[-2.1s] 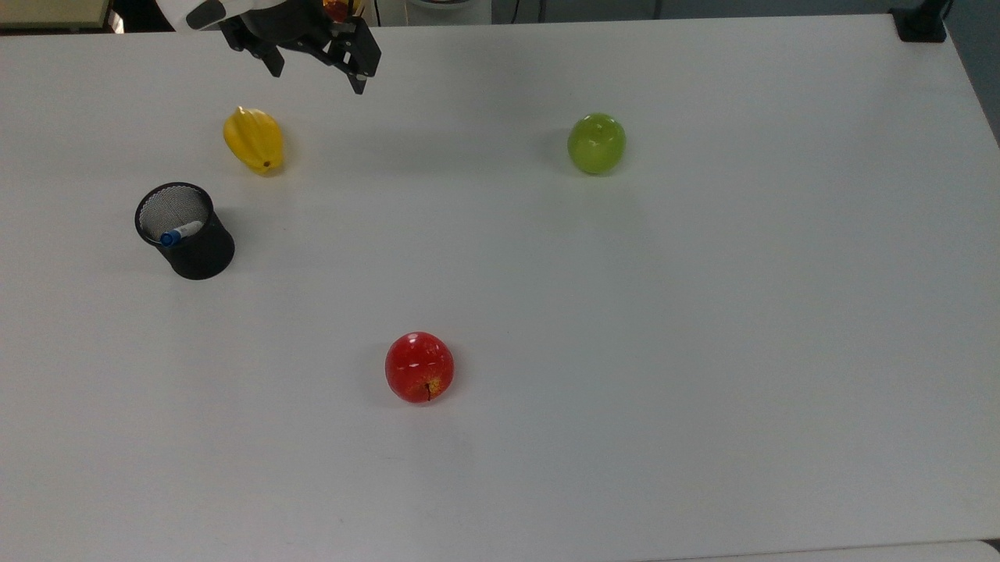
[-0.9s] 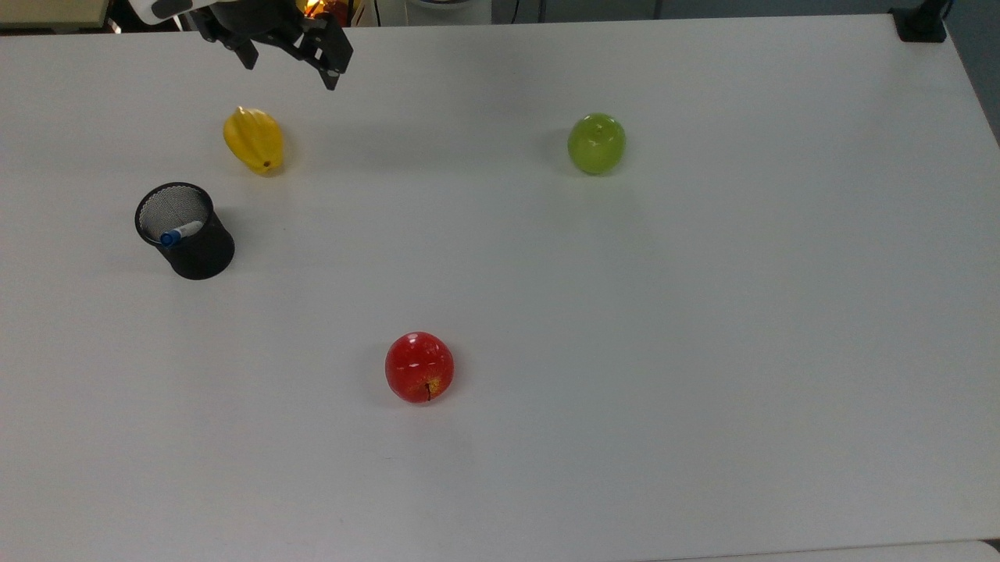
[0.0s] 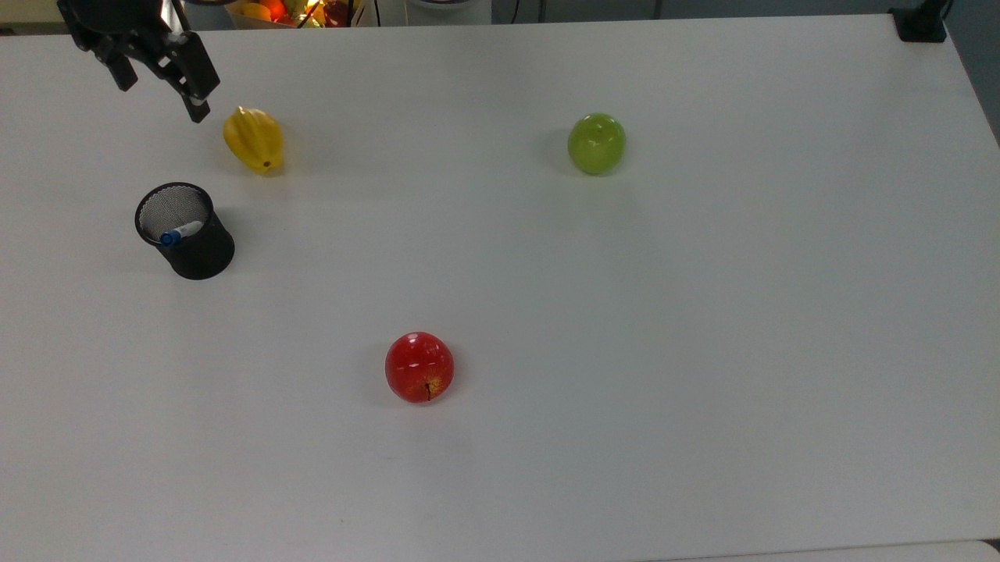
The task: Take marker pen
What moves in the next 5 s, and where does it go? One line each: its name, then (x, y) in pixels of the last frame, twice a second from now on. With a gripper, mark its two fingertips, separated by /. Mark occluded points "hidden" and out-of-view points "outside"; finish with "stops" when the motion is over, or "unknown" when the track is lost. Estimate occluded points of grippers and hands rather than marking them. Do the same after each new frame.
gripper: (133, 87)/(200, 116) (83, 135)/(145, 168) (91, 169)/(151, 201) (90, 171)/(150, 202) (106, 188)/(168, 218) (125, 216)/(188, 244) (136, 236)/(179, 255) (137, 237)/(179, 256) (143, 236)/(181, 249) (157, 240)/(172, 245) (148, 235)/(162, 240)

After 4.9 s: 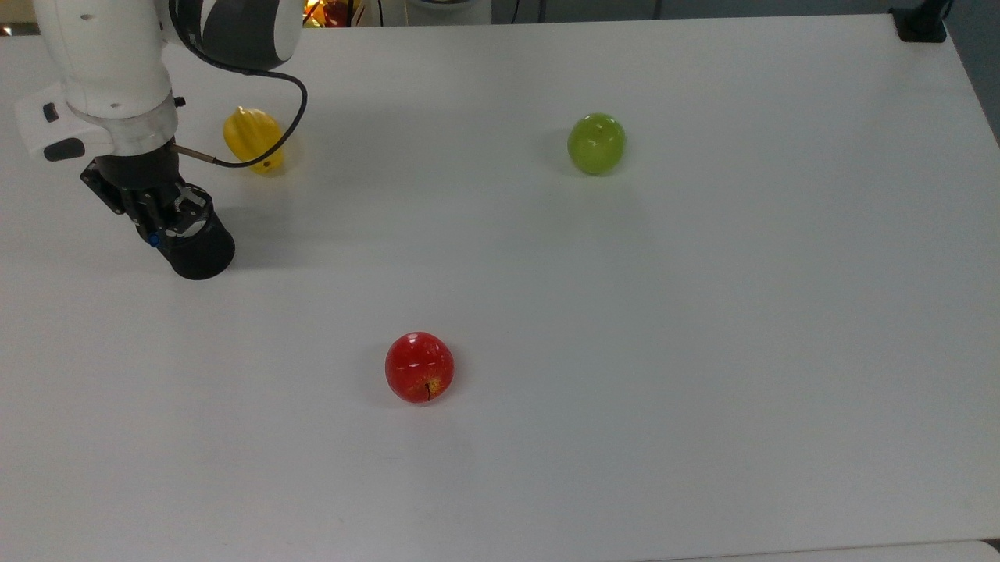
white marker pen with blue cap: (178, 231) (144, 205) (146, 162) (213, 121) (294, 83) (342, 77) (381, 104) (415, 152) (436, 218) stops
gripper: (155, 240)/(169, 244) (114, 208)/(128, 213) (99, 159)/(112, 165) (175, 128)/(188, 132) (272, 96)/(286, 97) (332, 96)/(346, 96) (372, 128)/(386, 127) (401, 161)/(416, 160) (403, 179)/(418, 179) (371, 172)/(412, 173) (309, 123)/(367, 127)

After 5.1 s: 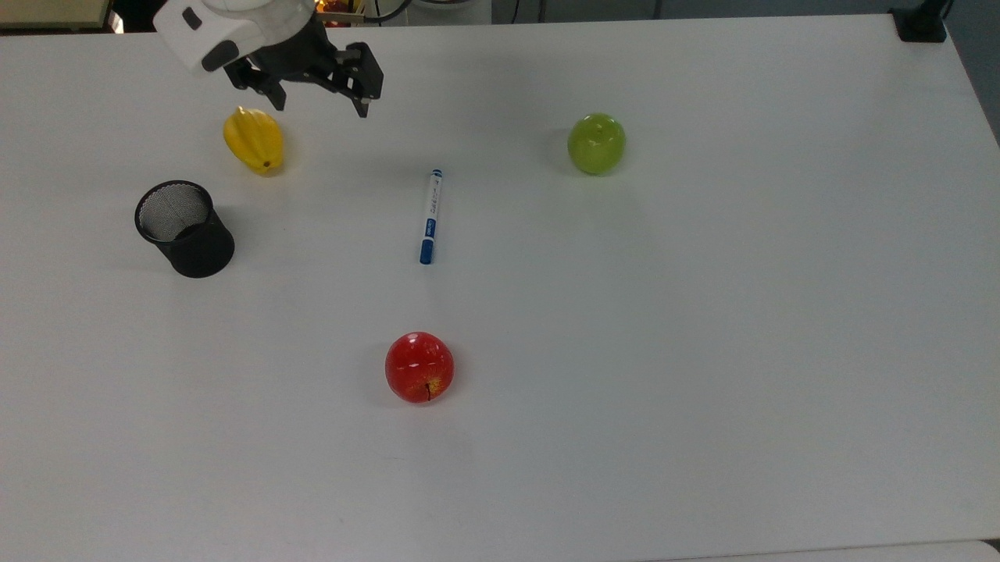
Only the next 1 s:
gripper: (291, 109)/(362, 114) (253, 60)/(331, 68) (232, 9)/(310, 18)

